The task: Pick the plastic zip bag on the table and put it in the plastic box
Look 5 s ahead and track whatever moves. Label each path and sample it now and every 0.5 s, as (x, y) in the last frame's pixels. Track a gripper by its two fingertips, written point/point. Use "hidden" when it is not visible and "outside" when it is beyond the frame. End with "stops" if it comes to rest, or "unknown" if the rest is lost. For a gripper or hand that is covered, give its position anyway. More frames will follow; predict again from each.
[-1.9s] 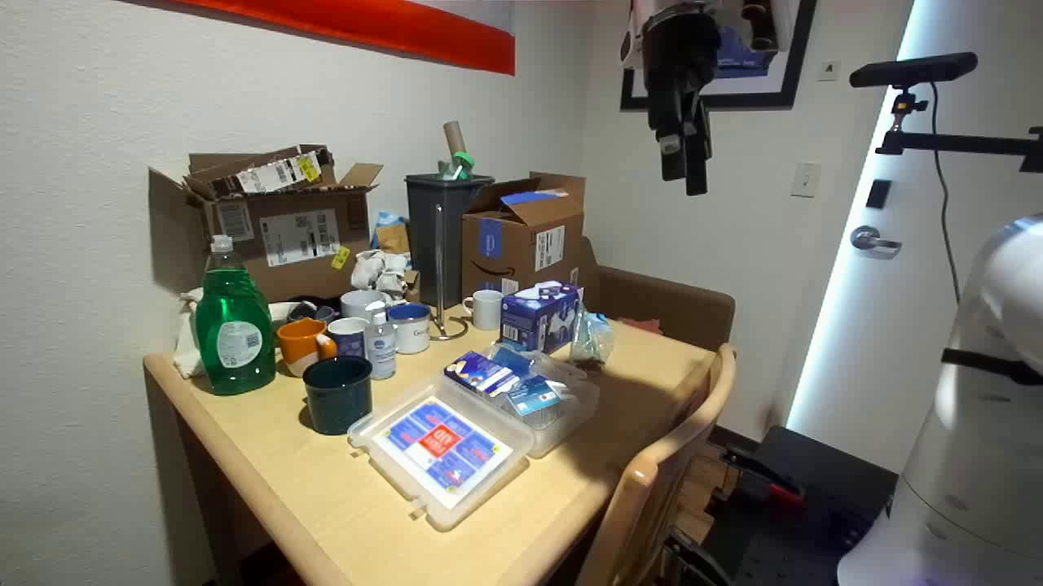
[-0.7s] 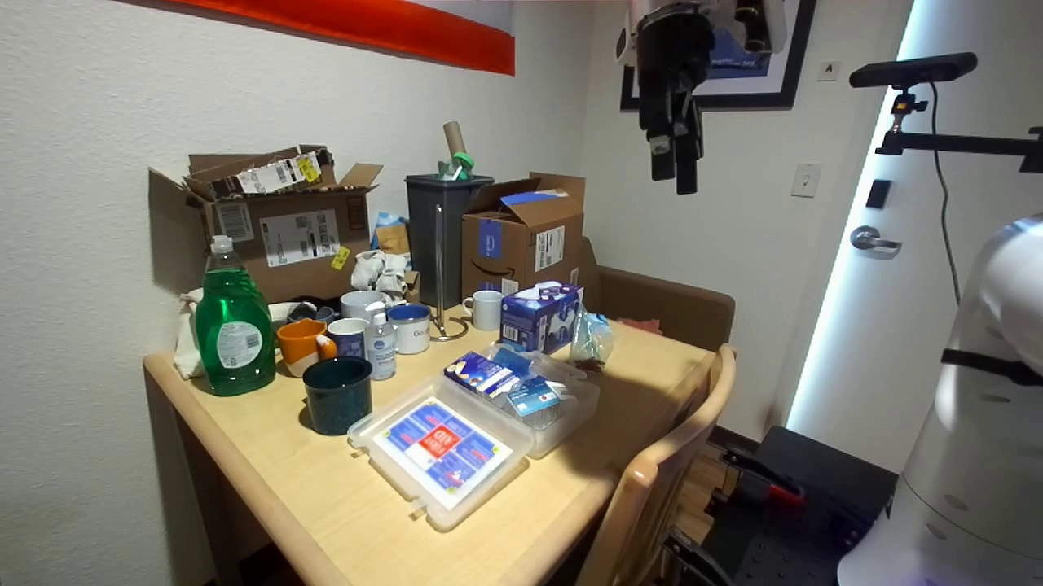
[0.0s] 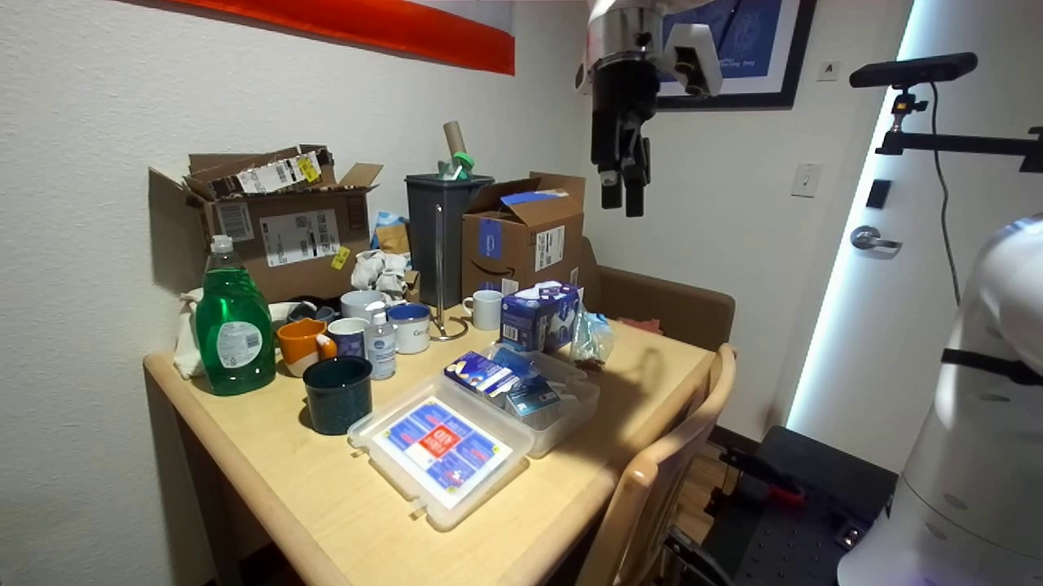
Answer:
gripper: (632, 216)/(612, 208) (609, 235)/(585, 233) (621, 251)/(597, 250) (616, 253)/(593, 253) (599, 269)/(577, 273) (611, 290)/(586, 293) (611, 301)/(586, 305) (611, 319)/(585, 325) (610, 321)/(581, 330) (608, 337)/(577, 345) (600, 347)/(588, 351)

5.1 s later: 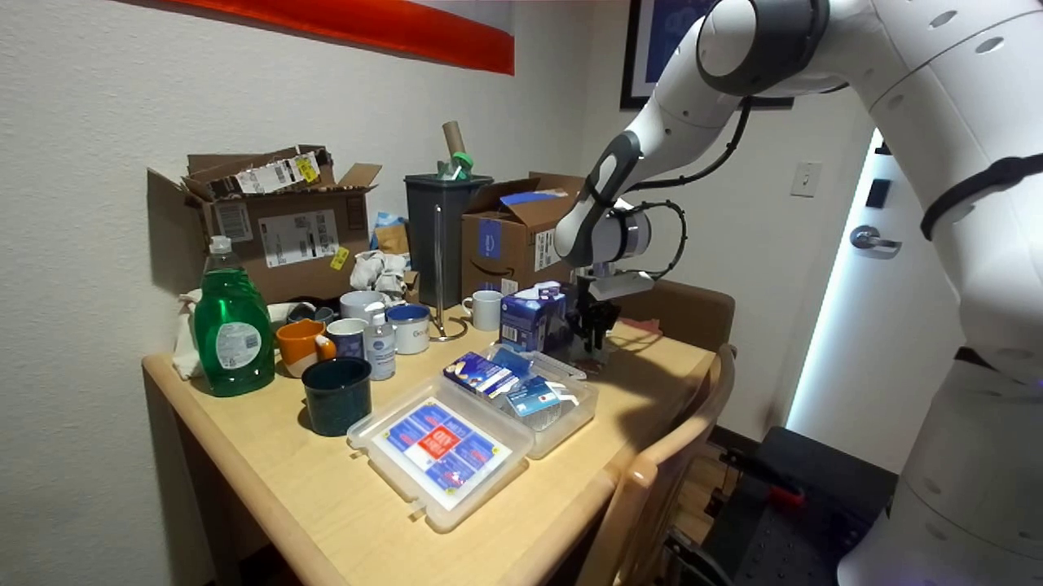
clear plastic zip bag: (588, 339) (587, 326) (586, 314) (584, 302) (571, 285) (555, 275) (526, 289) (507, 304) (509, 322) stops
gripper: (599, 347)/(589, 350) (590, 348)/(590, 348) (584, 331)/(584, 331) (589, 291)/(589, 291) (589, 272)/(588, 272) (567, 263)/(567, 263) (528, 277)/(528, 277) (516, 291)/(516, 291) (506, 307)/(505, 308) (514, 302)/(513, 302) (519, 321)/(519, 321)

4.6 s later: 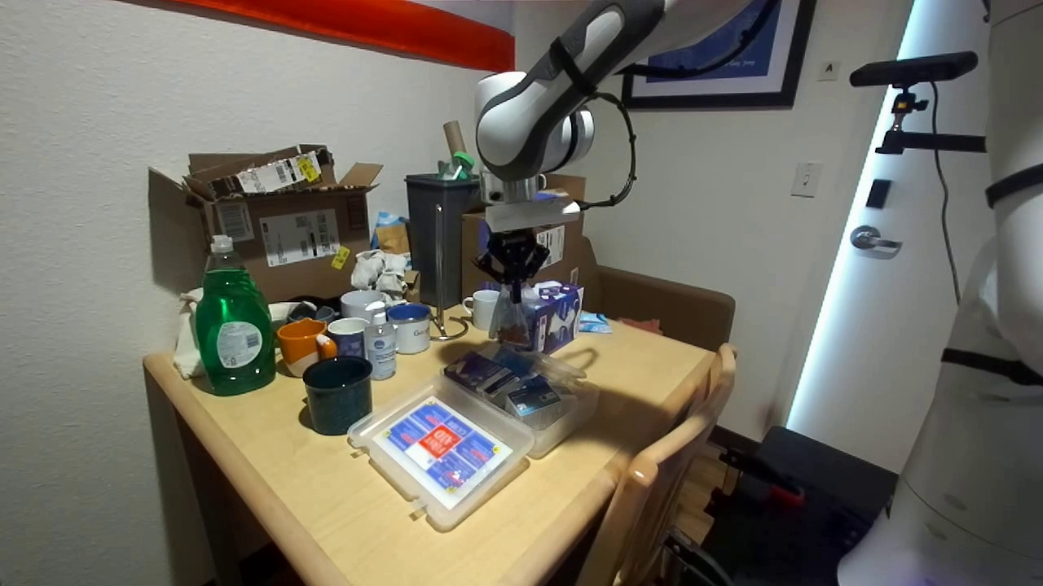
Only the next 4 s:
clear plastic zip bag: (517, 321) (514, 329) stops
gripper: (515, 301)/(514, 301) (518, 326)/(518, 326) (511, 328)/(511, 328) (505, 346)/(505, 346) (511, 343)/(493, 347) (513, 292)/(469, 303) (530, 280)/(491, 293) (558, 273)/(530, 286) (567, 270)/(542, 283)

